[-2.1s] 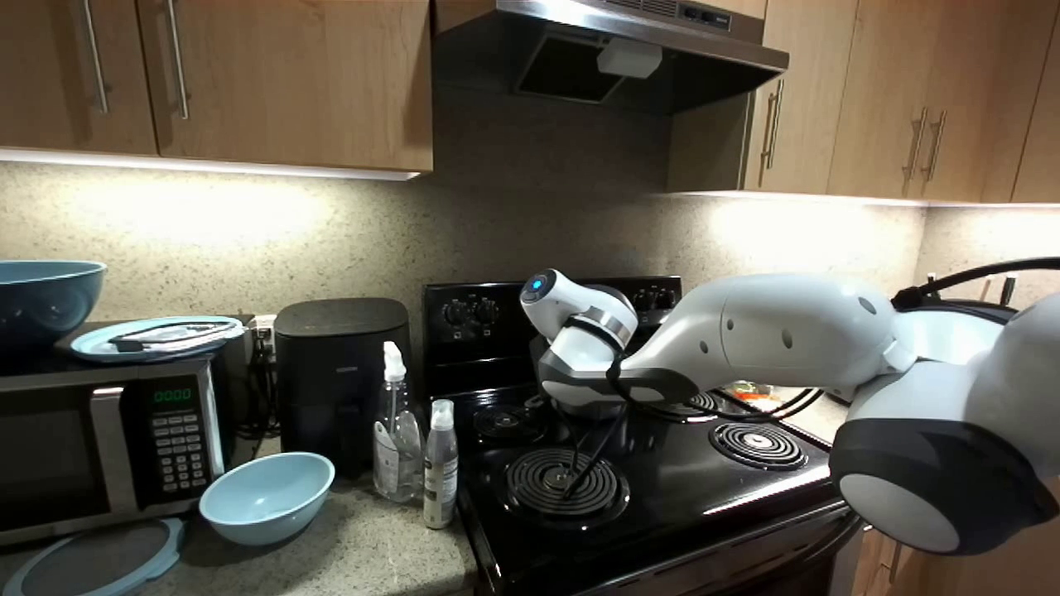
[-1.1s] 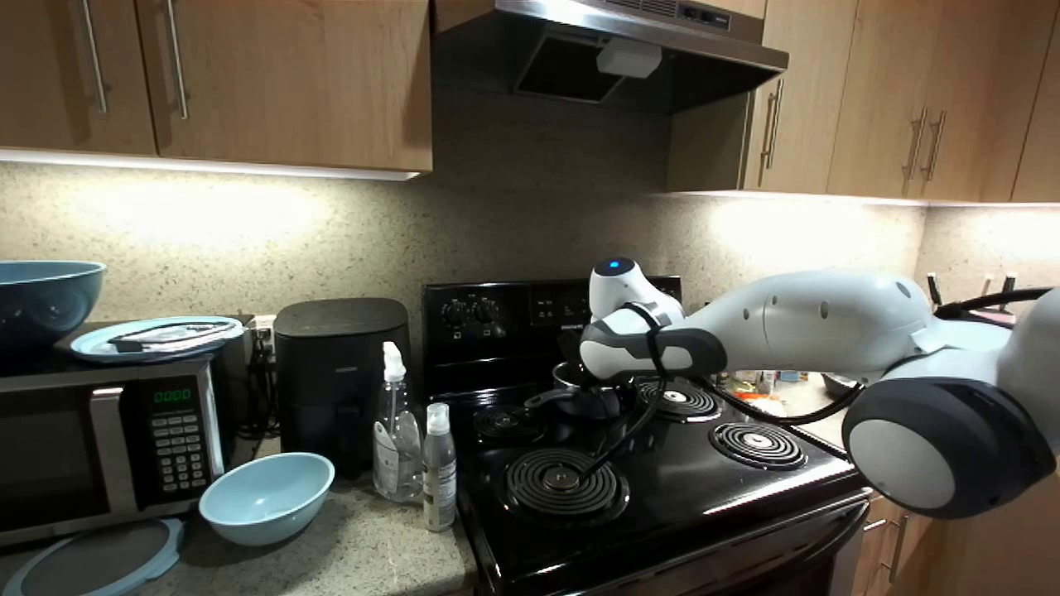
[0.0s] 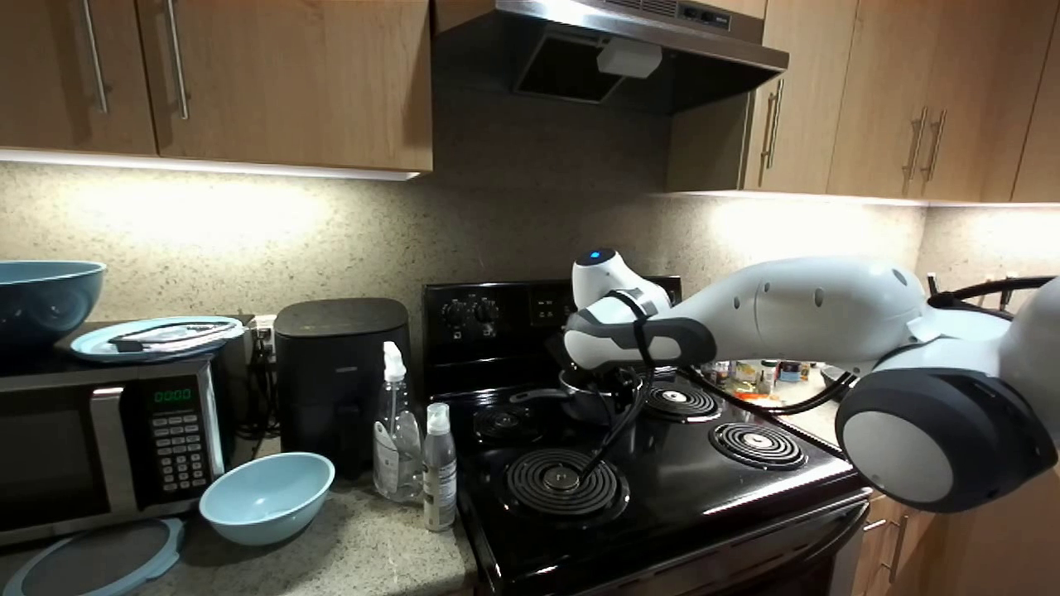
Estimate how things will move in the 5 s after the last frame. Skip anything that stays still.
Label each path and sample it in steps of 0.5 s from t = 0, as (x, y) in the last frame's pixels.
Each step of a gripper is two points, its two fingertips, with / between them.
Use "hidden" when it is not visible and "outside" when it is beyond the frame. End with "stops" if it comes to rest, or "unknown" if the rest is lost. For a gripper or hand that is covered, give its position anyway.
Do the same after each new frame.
dark saucepan with long handle: (585, 396) (585, 397) (586, 399) (587, 401) (580, 401) (575, 395) (568, 388) (581, 386) (625, 384) (662, 380) (664, 379)
gripper: (620, 410)/(601, 388) (624, 417)/(603, 391) (625, 424)/(607, 402) (618, 423)/(611, 414) (615, 419)/(613, 417) (612, 415)/(610, 412) (594, 402)/(593, 399) (596, 406)/(595, 403) (626, 410)/(627, 407) (669, 402)/(670, 400) (664, 395)/(665, 392)

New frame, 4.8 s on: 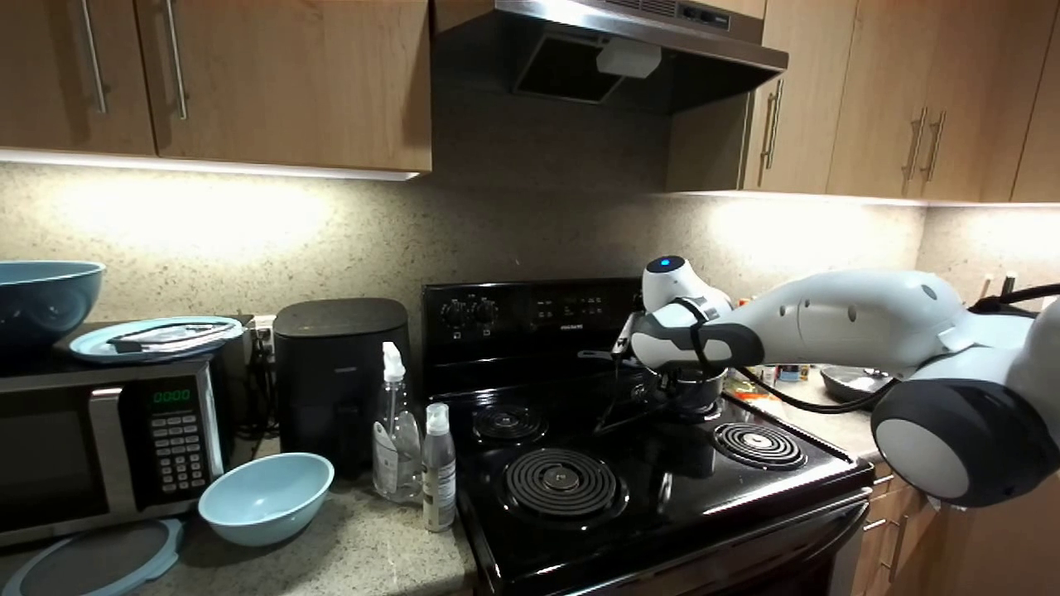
dark saucepan with long handle: (679, 377) (642, 382) (644, 382) (650, 382) (633, 378) (662, 372) (648, 375) (633, 379) (655, 374) stops
gripper: (673, 396)/(674, 393) (649, 399)/(649, 396) (654, 401)/(654, 398) (658, 400)/(658, 397) (644, 401)/(644, 398) (672, 395)/(672, 392) (661, 398)/(661, 396) (647, 403)/(647, 400) (666, 397)/(666, 395) stops

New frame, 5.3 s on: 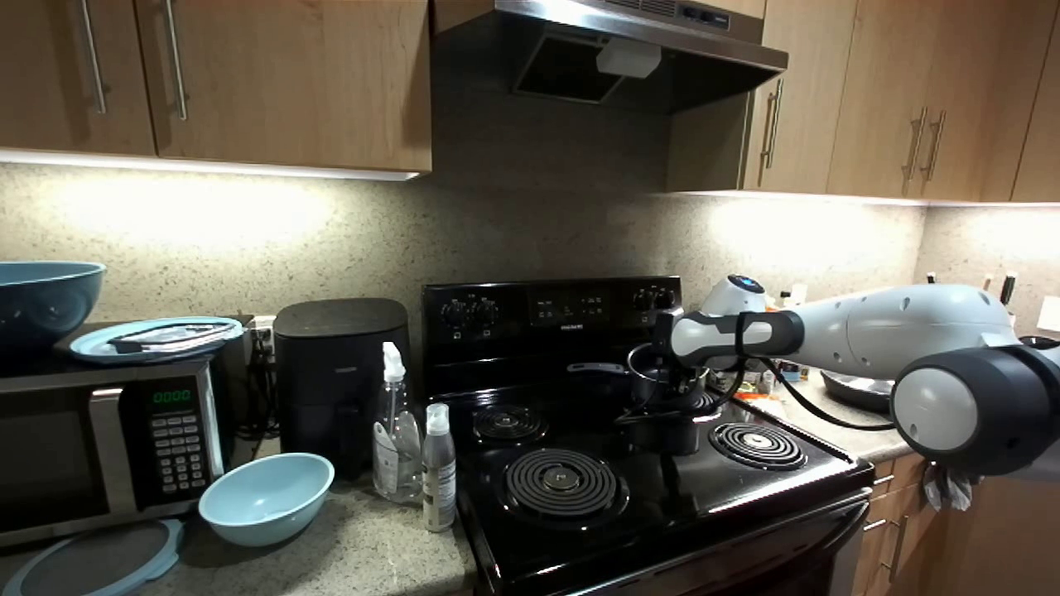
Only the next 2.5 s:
gripper: (665, 397)/(666, 395) (665, 401)/(667, 390) (666, 404)/(668, 386) (665, 395)/(669, 371) (653, 376)/(661, 345) (648, 367)/(657, 336)

